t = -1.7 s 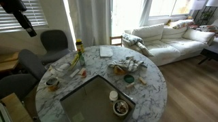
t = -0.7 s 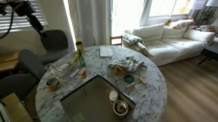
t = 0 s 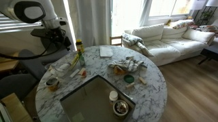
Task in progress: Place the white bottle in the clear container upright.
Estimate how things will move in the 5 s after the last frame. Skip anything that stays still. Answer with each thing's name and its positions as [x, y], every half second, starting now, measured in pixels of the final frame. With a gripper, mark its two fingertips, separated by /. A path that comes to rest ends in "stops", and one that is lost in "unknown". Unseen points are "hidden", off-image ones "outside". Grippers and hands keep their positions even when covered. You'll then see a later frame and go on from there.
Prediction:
gripper: [69, 50]/[59, 48] [67, 56]/[56, 54] [69, 58]/[58, 56] [69, 62]/[62, 60] [67, 61]/[65, 61] [67, 63]/[64, 63] [68, 65]/[64, 63] [68, 64]/[64, 63] [68, 65]/[64, 64] [70, 66]/[64, 65] [71, 68]/[65, 66]

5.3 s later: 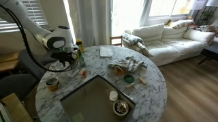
white bottle with purple cap: [62, 69] [63, 69] [63, 69] [63, 68] [61, 68] [57, 69] [54, 70] [53, 70] stops
clear plastic container: [62, 70] [63, 70] [63, 69] [63, 69] [62, 70] [60, 71] [58, 72] [58, 73] stops
yellow packet: [75, 62] [76, 62] [76, 62] [76, 62] [74, 64] [72, 66] [71, 66] [70, 67] stops
green bottle with red cap: [81, 59] [82, 59] [82, 59] [82, 59] [81, 60] [79, 61] [78, 62] [77, 62] stops
open yellow can: [52, 84] [52, 84] [52, 84] [52, 84] [52, 84] [51, 85] [50, 86] [49, 87] [47, 88] stops
long white block: [74, 73] [76, 74] [76, 74] [76, 74] [75, 75] [72, 77] [71, 78] [70, 79] stops
gripper: [72, 68]/[65, 67] [75, 68]/[65, 66] [73, 68]/[68, 67] [73, 67]/[68, 67] [70, 65]/[65, 64] [67, 65]/[61, 64] [64, 66]/[59, 64] [62, 67]/[57, 65] stops

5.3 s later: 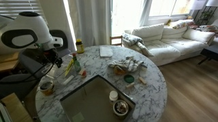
white bottle with purple cap: [52, 70] [51, 69] [51, 68] [52, 69] [54, 71] [55, 72] stops
gripper: [60, 67]/[55, 65] [57, 65]/[52, 63] [51, 66]/[46, 64] [52, 67]/[48, 65] [58, 70]/[53, 68] [58, 73]/[54, 71] [59, 73]/[55, 72] [59, 73]/[55, 72] [60, 74]/[53, 72] [62, 72]/[52, 69] [57, 66]/[45, 63]

